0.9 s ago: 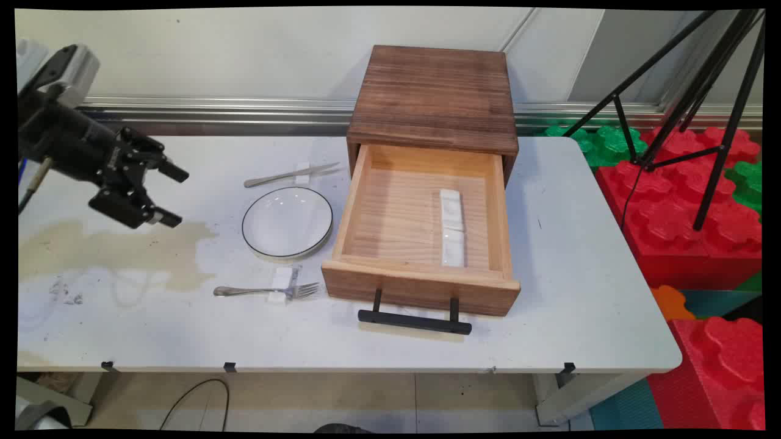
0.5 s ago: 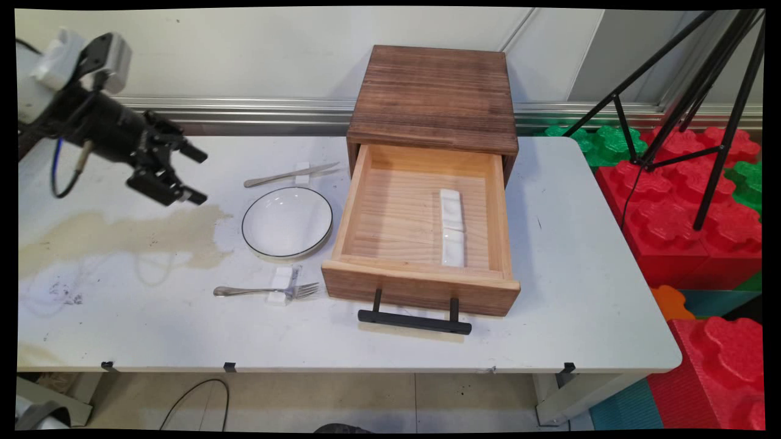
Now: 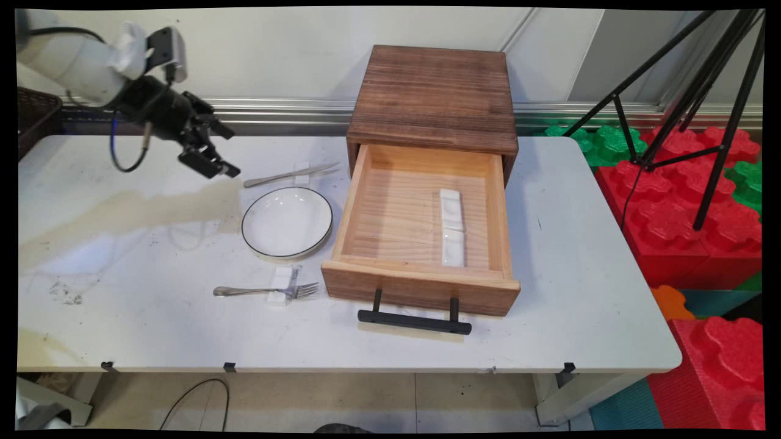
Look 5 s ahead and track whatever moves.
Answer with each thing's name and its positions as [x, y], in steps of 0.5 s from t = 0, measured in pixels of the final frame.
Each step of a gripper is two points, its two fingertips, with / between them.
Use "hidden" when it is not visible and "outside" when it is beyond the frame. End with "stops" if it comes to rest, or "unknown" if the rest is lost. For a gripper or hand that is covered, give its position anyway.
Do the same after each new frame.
silver table knife: [292, 174] [292, 174] [292, 174] [292, 174] [292, 174] [289, 170] [285, 163] [281, 157] [279, 129] [285, 96] [299, 78]
black robot gripper: [238, 173]/[232, 135] [260, 162]/[252, 126] [273, 170]/[270, 136] [281, 178]/[280, 146] [284, 182]/[284, 151] [283, 179]/[284, 153] [281, 170]/[282, 154] [278, 162]/[280, 155] [275, 135]/[276, 129] [282, 104]/[283, 98] [295, 88]/[297, 82]

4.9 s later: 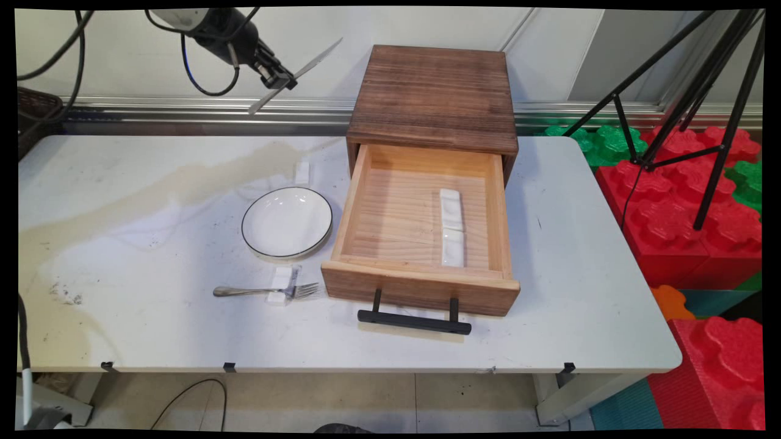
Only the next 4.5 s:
silver table knife: [295, 77] [325, 88] [359, 107] [393, 130] [419, 149] [437, 168] [443, 184] [440, 196] [440, 203] [432, 208]
black robot gripper: [292, 87]/[293, 80] [319, 99]/[321, 92] [351, 118]/[353, 111] [384, 140]/[386, 133] [410, 158]/[413, 150] [429, 176]/[431, 168] [433, 193]/[435, 186] [430, 204]/[432, 196] [432, 209]/[433, 202] [433, 219]/[434, 192]

